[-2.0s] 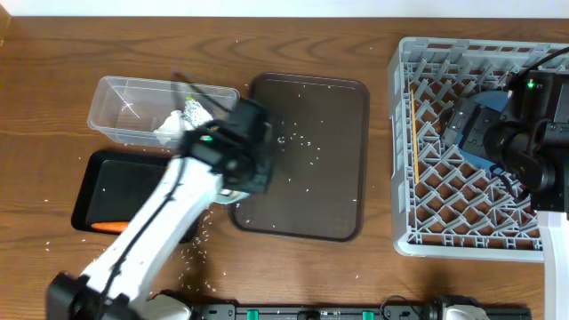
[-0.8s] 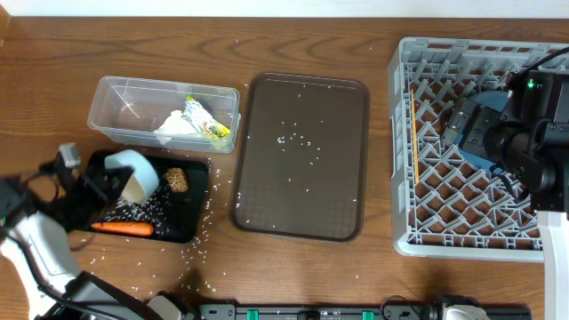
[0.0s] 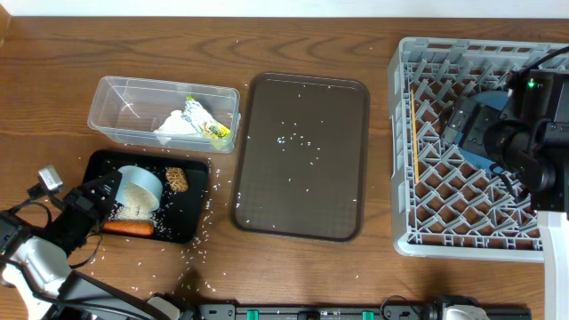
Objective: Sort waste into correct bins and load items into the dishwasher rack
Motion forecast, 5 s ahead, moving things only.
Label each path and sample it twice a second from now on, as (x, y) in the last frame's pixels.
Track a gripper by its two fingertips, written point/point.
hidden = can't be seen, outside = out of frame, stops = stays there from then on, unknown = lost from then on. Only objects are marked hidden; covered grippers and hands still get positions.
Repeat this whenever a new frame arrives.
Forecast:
small light blue bowl: (138, 188) (137, 189) (136, 189) (136, 190) (141, 188) (160, 182) (160, 182) (160, 184) (160, 184) (156, 191) (138, 195)
robot's left gripper: (123, 175)/(123, 174) (107, 186)/(117, 174) (118, 205)/(133, 186) (139, 181)/(146, 174) (146, 173)/(147, 172) (120, 175)/(121, 175) (164, 184)/(177, 177) (174, 181)/(189, 177) (179, 182)/(187, 179) (183, 184)/(184, 183) (153, 181)/(154, 181)
robot's right gripper: (444, 114)/(493, 134) (409, 105)/(457, 113) (401, 111)/(447, 119) stops

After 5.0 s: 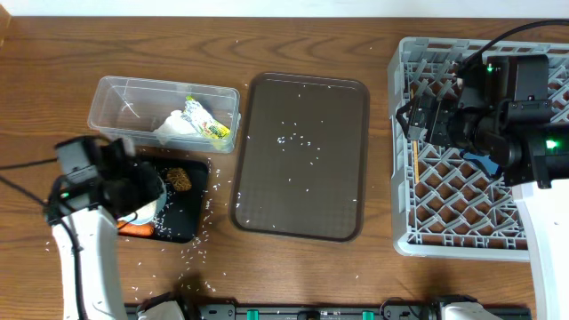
small light blue bowl: (140, 196) (123, 185) (119, 182) (120, 182) (120, 184) (121, 186) (120, 185) (116, 178) (112, 178) (114, 177) (118, 172)
robot's left gripper: (156, 182)/(156, 181) (117, 170)/(117, 169) (125, 180)/(125, 179) (121, 178)/(122, 178) (120, 179)/(120, 179) (118, 179)/(119, 179) (116, 176)/(116, 176) (107, 165)/(107, 165) (112, 173)/(112, 173) (107, 169)/(107, 169) (112, 163)/(112, 163)

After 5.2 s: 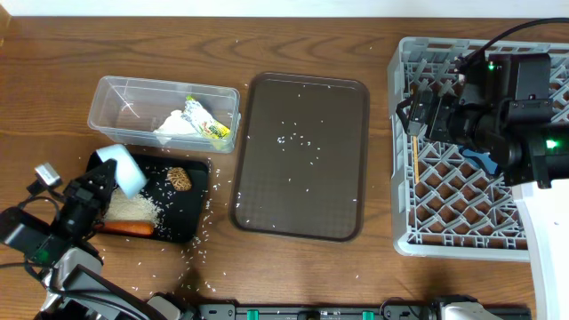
small light blue bowl: (121, 172) (116, 160) (115, 167) (134, 185) (136, 188) stops
robot's left gripper: (114, 161)/(114, 161) (111, 151)/(111, 151) (108, 156)/(108, 155) (143, 119)/(143, 119) (190, 123)/(190, 123) (138, 124)/(138, 124) (84, 80)/(84, 79) (119, 129)/(119, 128) (141, 187)/(171, 165) (145, 185)/(170, 173) (149, 180)/(169, 172)
robot's right gripper: (400, 108)/(447, 118) (400, 109)/(447, 118) (400, 109)/(447, 119) (401, 100)/(448, 110) (402, 111)/(449, 120) (345, 125)/(389, 119) (336, 129)/(380, 125) (335, 126)/(380, 122) (338, 127)/(383, 124) (341, 131)/(387, 128) (345, 132)/(391, 129)

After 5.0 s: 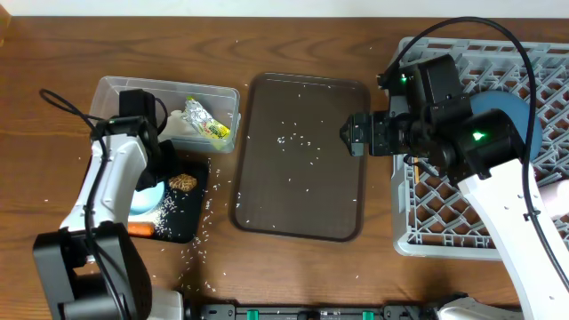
small light blue bowl: (137, 189) (137, 189) (137, 189) (137, 191) (136, 193) (177, 168) (250, 157) (293, 168) (300, 164) (299, 165) (305, 161)
robot's left gripper: (149, 180)/(169, 172) (155, 181)/(167, 176) (159, 178)/(163, 176) (160, 179)/(161, 179) (152, 176)/(153, 176) (187, 156)/(188, 155) (279, 148)/(280, 148) (306, 163)/(319, 167) (239, 140)/(269, 142) (108, 181)/(152, 154) (101, 185)/(144, 156)
robot's right gripper: (345, 132)/(391, 129) (349, 132)/(396, 129) (352, 134)/(400, 132) (354, 134)/(402, 132) (355, 135)/(404, 133) (359, 134)/(408, 134) (397, 125)/(446, 138) (405, 129)/(454, 144) (357, 136)/(396, 139) (315, 161)/(340, 163) (327, 166)/(327, 166)

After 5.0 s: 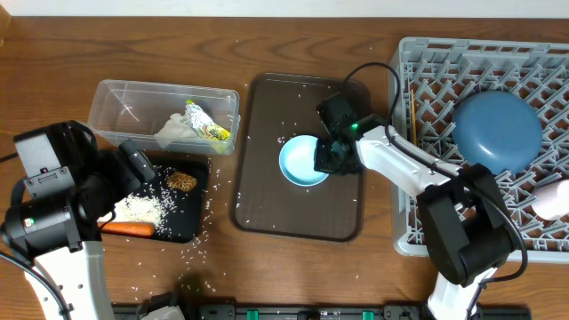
small light blue bowl: (305, 161) (336, 140) (398, 114) (461, 89) (465, 93) (469, 101) (453, 98) (428, 90) (423, 86) hidden hidden
robot's right gripper: (327, 166)/(327, 166) (368, 136)/(368, 136) (471, 103)/(471, 103) (485, 92)/(485, 92) (484, 97)/(484, 97) (484, 100)/(486, 100) (439, 100)/(455, 96) (414, 94)/(440, 84) (389, 104)/(421, 92) (360, 108)/(418, 92) (418, 158)/(485, 142)

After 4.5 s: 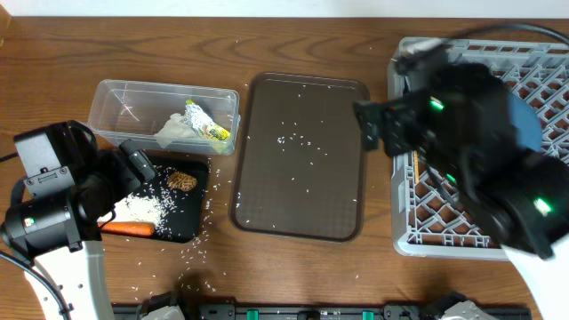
robot's left gripper: (101, 185)/(144, 156) (101, 186)/(144, 156) (101, 186)/(144, 156) (101, 186)/(144, 156) (101, 186)/(144, 156) (101, 186)/(144, 156) (101, 186)/(144, 156) (99, 171)/(144, 144) (115, 136)/(179, 143) (130, 173)/(191, 181) (166, 170)/(216, 181)
robot's right gripper: (360, 108)/(418, 92) (418, 158)/(485, 142) (426, 162)/(489, 156) (409, 193)/(461, 187) (395, 190)/(443, 183) stops

